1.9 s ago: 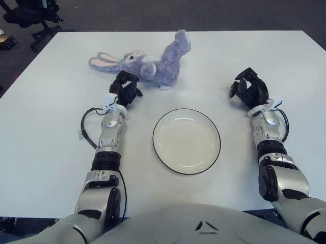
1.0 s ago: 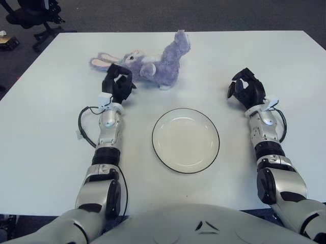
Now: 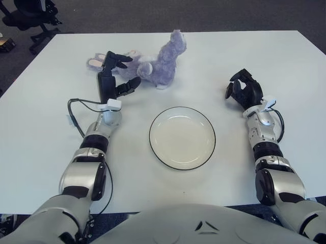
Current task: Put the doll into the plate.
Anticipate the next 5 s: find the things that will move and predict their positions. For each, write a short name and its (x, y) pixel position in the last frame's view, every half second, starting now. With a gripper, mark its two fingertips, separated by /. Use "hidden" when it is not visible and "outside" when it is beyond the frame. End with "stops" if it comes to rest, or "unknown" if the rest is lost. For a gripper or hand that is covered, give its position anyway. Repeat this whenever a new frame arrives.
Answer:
left gripper: (140, 78)/(132, 59) (139, 83)/(132, 61) (139, 83)/(133, 58) (137, 78)/(128, 40) (135, 79)/(126, 34) (134, 81)/(127, 32) (133, 83)/(128, 34) (134, 83)/(130, 35) (136, 83)/(134, 36) (137, 83)/(138, 36) (140, 83)/(143, 37)

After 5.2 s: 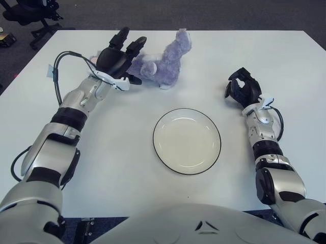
left gripper: (142, 83)/(146, 38) (145, 83)/(151, 42) (145, 83)/(152, 44) (143, 83)/(153, 46) (142, 84)/(152, 49) (140, 86)/(152, 51) (140, 86)/(152, 51) (141, 85)/(152, 53) (143, 82)/(152, 58) (144, 79)/(152, 62) (144, 79)/(152, 63)

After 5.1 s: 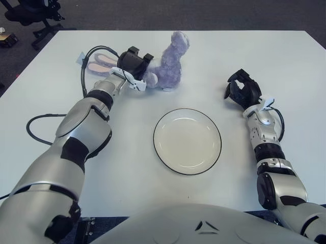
purple plush rabbit doll: (151, 67) (151, 68) (154, 71) (160, 73) (167, 73) (173, 71) (178, 74) (186, 85) (193, 98) (193, 111) (191, 117)
left gripper: (144, 79)/(152, 63) (143, 80)/(152, 63) (142, 82)/(152, 65) (144, 83)/(156, 65) (148, 82)/(162, 62) (151, 80)/(168, 58) (156, 80)/(175, 58) (163, 86)/(183, 66) (169, 94)/(191, 78) (170, 101)/(192, 91) (168, 107)/(191, 96)

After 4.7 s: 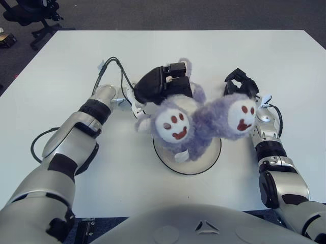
purple plush rabbit doll: (191, 116) (192, 117) (191, 121) (192, 124) (193, 127) (195, 131) (199, 135) (201, 137) (202, 138) (204, 137) (201, 138)
left gripper: (169, 104)/(191, 95) (167, 109)/(191, 97) (167, 111)/(191, 99) (166, 113)/(192, 100) (166, 115)/(193, 102) (164, 120)/(196, 106) (164, 126)/(201, 107) (167, 132)/(208, 101) (169, 137)/(213, 99) (170, 138)/(214, 94) (167, 129)/(203, 81)

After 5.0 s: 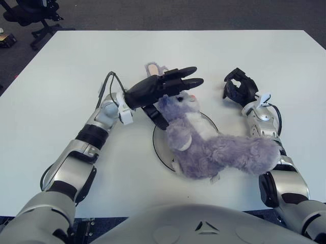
left gripper: (167, 129)/(203, 81) (163, 119)/(199, 70) (157, 109)/(194, 61) (152, 101)/(189, 52) (150, 94)/(182, 50) (139, 86)/(168, 46) (127, 74)/(151, 47) (125, 70)/(144, 53) (126, 75)/(140, 59) (126, 76)/(135, 63) (125, 75)/(130, 67)
right gripper: (229, 81)/(224, 80) (229, 81)/(224, 80) (229, 81)/(224, 80) (229, 81)/(224, 80) (229, 80)/(224, 80) (229, 80)/(224, 80) (229, 80)/(224, 79) (229, 80)/(224, 79) (229, 80)/(224, 79) (231, 80)/(227, 79) (234, 79)/(231, 79)

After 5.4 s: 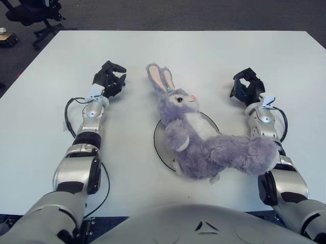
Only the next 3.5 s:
right gripper: (237, 79)/(234, 78) (238, 79)/(235, 78) (239, 79)/(236, 78) (239, 79)/(237, 78) (241, 78)/(239, 78) (245, 78)/(243, 77) stops

